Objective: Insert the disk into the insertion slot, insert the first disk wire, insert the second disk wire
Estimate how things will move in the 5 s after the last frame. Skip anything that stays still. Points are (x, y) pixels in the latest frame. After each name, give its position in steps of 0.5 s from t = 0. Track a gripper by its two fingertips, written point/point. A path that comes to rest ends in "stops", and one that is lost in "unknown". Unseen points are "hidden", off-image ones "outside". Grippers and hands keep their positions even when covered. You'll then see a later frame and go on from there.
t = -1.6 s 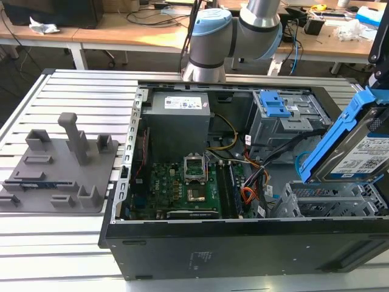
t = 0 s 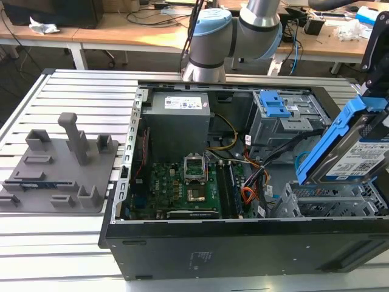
hard disk in blue caddy: (355, 146) (353, 148) (351, 150) (350, 152) (349, 153) (348, 154) (348, 155) (347, 156) (345, 160) (342, 166) (339, 172)
gripper: (356, 116)/(367, 133) (355, 118)/(366, 135) (352, 121)/(363, 138) (350, 124)/(361, 141) (350, 124)/(360, 141) (350, 124)/(360, 141) (350, 126)/(360, 143) (348, 129)/(358, 146) (346, 132)/(355, 149) (341, 139)/(350, 156) (336, 146)/(345, 162)

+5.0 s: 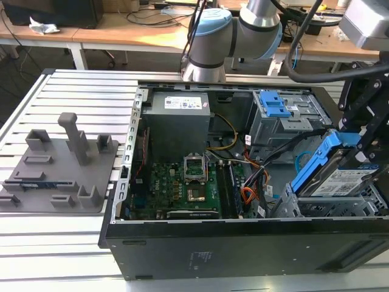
hard disk in blue caddy: (339, 172) (334, 179) (329, 186) (323, 193) (318, 200) (316, 203) stops
gripper: (336, 146)/(345, 162) (333, 143)/(346, 168) (332, 139)/(349, 172) (332, 139)/(348, 172) (332, 139)/(348, 172) (331, 140)/(348, 172) (336, 151)/(355, 183) (332, 154)/(350, 184) (332, 155)/(353, 182) (339, 154)/(357, 174) (336, 147)/(352, 165)

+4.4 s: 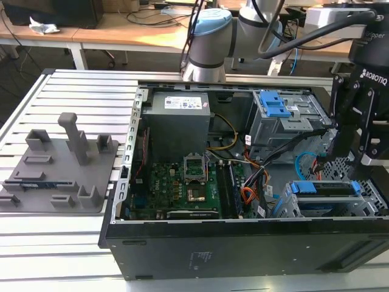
gripper: (337, 155)/(355, 175) (337, 149)/(354, 167) (331, 139)/(346, 155) (329, 132)/(343, 145) (331, 134)/(343, 148) (327, 137)/(338, 150) (325, 139)/(337, 153) (323, 142)/(336, 154) (323, 143)/(335, 154) (324, 146)/(334, 155) (325, 149)/(333, 155)

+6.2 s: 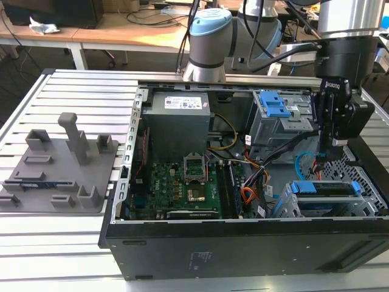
gripper: (324, 151)/(332, 157) (324, 151)/(331, 157) (325, 152)/(330, 156) (324, 152)/(329, 156) (325, 154)/(327, 155) (327, 154)/(329, 155) (325, 154)/(327, 155) (325, 157)/(327, 159) (330, 161)/(332, 163) stops

